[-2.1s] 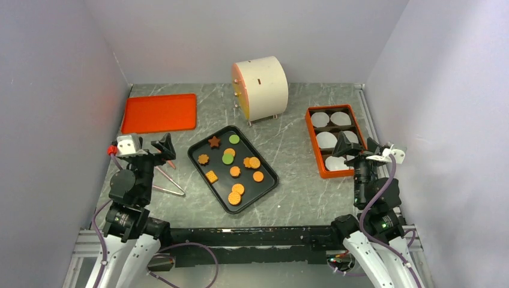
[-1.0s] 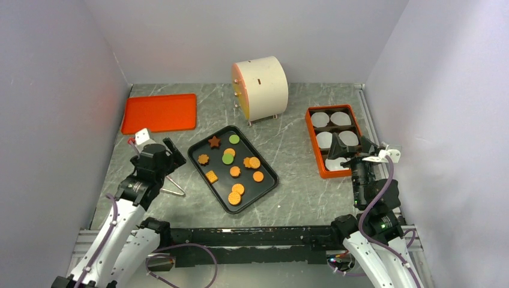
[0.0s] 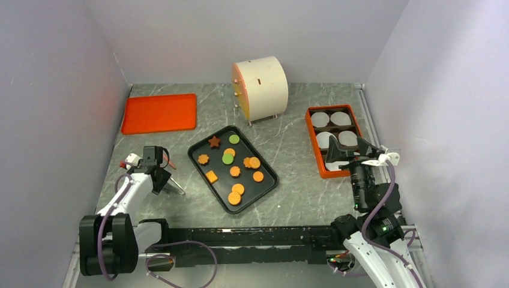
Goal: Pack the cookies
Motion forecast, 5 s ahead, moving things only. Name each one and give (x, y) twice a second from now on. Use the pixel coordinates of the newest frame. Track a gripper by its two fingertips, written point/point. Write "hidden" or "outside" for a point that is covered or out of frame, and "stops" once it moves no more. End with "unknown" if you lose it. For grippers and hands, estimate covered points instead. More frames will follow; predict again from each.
metal tongs with pink tips: (160, 180) (165, 176) (173, 174) (195, 157) (211, 148) (227, 143) (234, 141) (239, 143) stops
robot's left gripper: (158, 188)/(164, 180) (159, 186)/(160, 185) (165, 178)/(165, 177) (188, 160)/(188, 160) (209, 151)/(209, 150) (227, 144)/(227, 144) (236, 142)/(236, 142) (243, 143)/(243, 143) (244, 143)/(244, 143) (244, 144)/(244, 144) (239, 146)/(240, 146)
robot's right gripper: (331, 135)/(358, 136) (330, 136)/(357, 136) (317, 134)/(342, 134) (288, 148)/(309, 145) (265, 159)/(279, 153) (242, 164)/(250, 160) (236, 160)/(238, 158) (235, 159)/(235, 157) (236, 161)/(235, 158) (238, 163)/(237, 159) (239, 164)/(239, 161)

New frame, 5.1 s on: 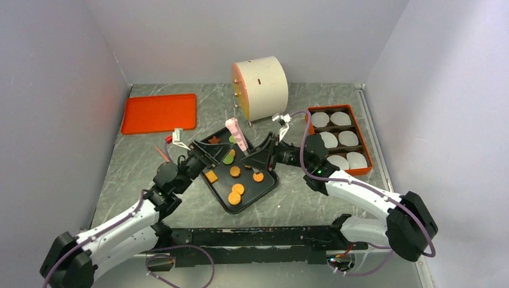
metal tongs with pink tips: (243, 145) (242, 142) (236, 150) (233, 153) (232, 153) (231, 155) (231, 156) (232, 157) (233, 158) (236, 161) (240, 164)
robot's left gripper: (230, 145)/(233, 143) (219, 148)/(230, 144) (222, 146)/(232, 140) (226, 153)/(233, 146) (229, 150)/(235, 145) (231, 149)/(233, 147) (233, 151)/(234, 149) (233, 152)/(234, 150) (229, 158)/(233, 151) (185, 142)/(201, 135) (159, 145)/(181, 141)
robot's right gripper: (240, 161)/(241, 157) (240, 158)/(243, 154) (235, 166)/(239, 161) (232, 168)/(237, 163) (232, 167)/(237, 162) (231, 170)/(237, 163) (230, 170)/(237, 163) (230, 169)/(237, 163) (233, 170)/(238, 165) (238, 172)/(244, 165) (242, 172)/(249, 165)

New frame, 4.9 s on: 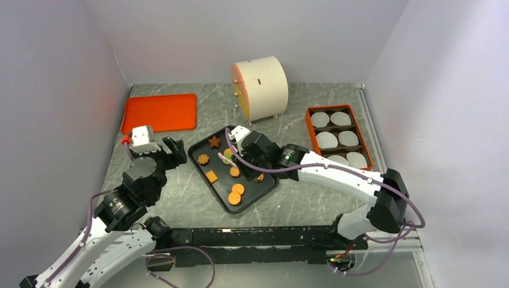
metal tongs with pink tips: (239, 164) (242, 167) (245, 175) (246, 177) (248, 174) (269, 151) (308, 125) (332, 117) (339, 120) stops
orange swirl cookie: (235, 171) (235, 171) (235, 171) (235, 171) (238, 168) (261, 142) (293, 118) hidden hidden hidden (339, 121)
robot's left gripper: (160, 144)/(182, 140) (157, 145)/(182, 142) (149, 144)/(174, 139) (153, 144)/(177, 139) (153, 143)/(178, 139) (154, 143)/(179, 140) (160, 144)/(185, 142) stops
robot's right gripper: (241, 172)/(249, 165) (250, 176)/(257, 169) (249, 184)/(256, 177) (249, 184)/(255, 178) (251, 184)/(256, 178) (267, 157)/(273, 153) (305, 132)/(312, 132) (327, 122)/(334, 124) (336, 125)/(342, 127) stops

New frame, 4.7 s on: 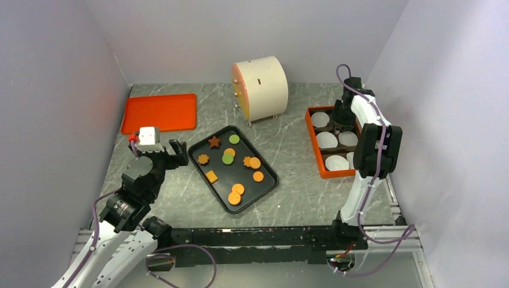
metal tongs with pink tips: (340, 123) (340, 119) (329, 115) (293, 131) (264, 158) (242, 171) (234, 166) (234, 167) (234, 166) (244, 154) (278, 134)
round green cookie: (227, 159) (227, 159) (227, 159) (227, 159) (227, 159) (227, 159) hidden hidden hidden hidden (296, 111)
robot's right gripper: (333, 128)/(342, 131) (336, 123)/(344, 126) (323, 120)/(331, 121) (291, 140)/(298, 139) (262, 168)/(268, 165) (243, 181)/(249, 176) (236, 175)/(244, 169) (236, 176)/(243, 170) (237, 175)/(243, 170) (242, 161)/(249, 157) (280, 139)/(288, 138)

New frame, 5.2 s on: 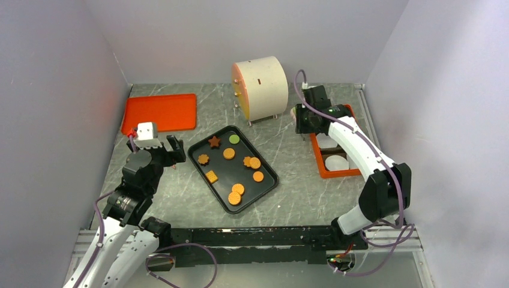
metal tongs with pink tips: (299, 123) (316, 119) (321, 126) (321, 127) (320, 125) (309, 124) (280, 132) (254, 152) (241, 162) stops
round green cookie: (296, 111) (314, 107) hidden hidden hidden hidden hidden (320, 122) stops
robot's right gripper: (297, 131)/(304, 130) (316, 126)/(323, 127) (316, 132)/(323, 133) (315, 132)/(324, 134) (316, 131)/(325, 133) (305, 127)/(312, 128) (280, 141)/(287, 140) (252, 167)/(259, 163) (240, 169)/(247, 165) stops

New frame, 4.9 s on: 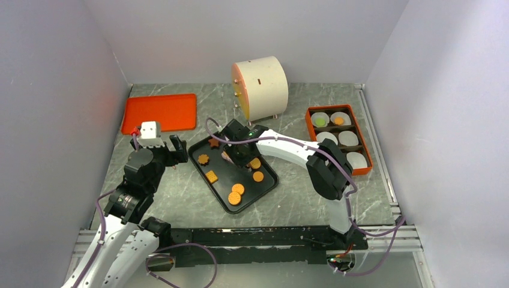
metal tongs with pink tips: (237, 161) (243, 156) (253, 147) (282, 139) (320, 132) (342, 135) (346, 141) (346, 141) (348, 136) (324, 130) (290, 136)
round orange cookie: (229, 154) (236, 148) (247, 138) (270, 130) hidden hidden hidden hidden (344, 142) (344, 142) hidden
robot's right gripper: (238, 167)/(245, 163) (239, 165)/(246, 160) (249, 154)/(256, 149) (282, 146)/(290, 145) (316, 138)/(325, 140) (336, 140)/(344, 144) (341, 145)/(348, 150) (340, 145)/(348, 150) (341, 142)/(350, 147) (325, 136)/(332, 138) (288, 145)/(295, 144)

